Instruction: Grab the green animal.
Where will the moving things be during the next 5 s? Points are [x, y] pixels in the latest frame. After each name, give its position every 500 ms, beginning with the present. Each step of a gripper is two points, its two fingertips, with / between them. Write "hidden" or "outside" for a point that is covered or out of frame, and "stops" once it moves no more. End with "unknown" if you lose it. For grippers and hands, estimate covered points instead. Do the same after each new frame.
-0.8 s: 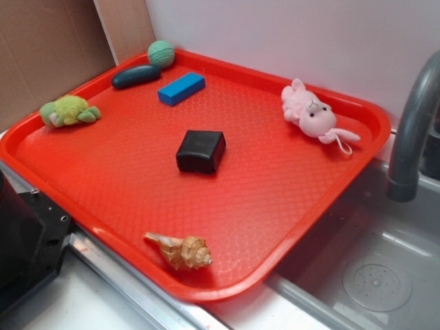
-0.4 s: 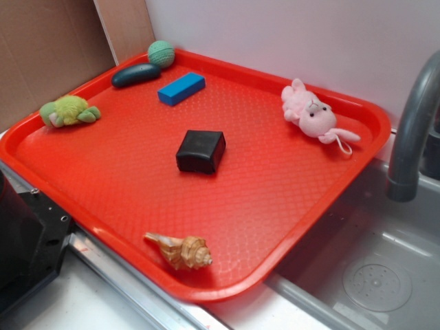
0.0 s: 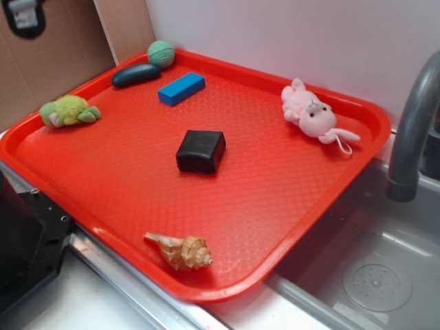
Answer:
green plush turtle: [69, 112] [69, 112] [69, 112] [69, 112] [69, 112] [72, 111] [84, 107] [89, 111] stops
robot's right gripper: [35, 6]/[43, 26] [32, 40]/[10, 70] [31, 40]/[9, 70] [45, 50]/[17, 80] [57, 74]/[25, 99] [57, 86]/[28, 110] [72, 97]/[50, 116] [66, 106]/[58, 115] [45, 63]/[34, 78] [48, 56]/[30, 82] [57, 71]/[59, 100]

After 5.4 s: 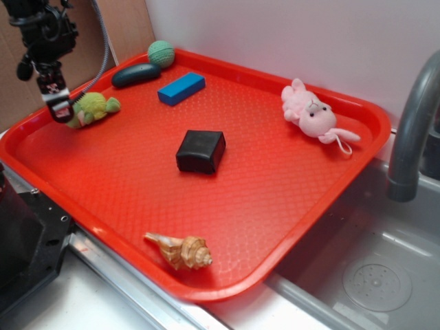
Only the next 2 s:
green plush turtle: [89, 111] [104, 105] [106, 89] [78, 61] [57, 45]
robot's right gripper: [64, 90]/[72, 113] [92, 109]/[98, 130] [99, 102]/[101, 118] [54, 51]/[48, 70] [25, 51]/[16, 70]

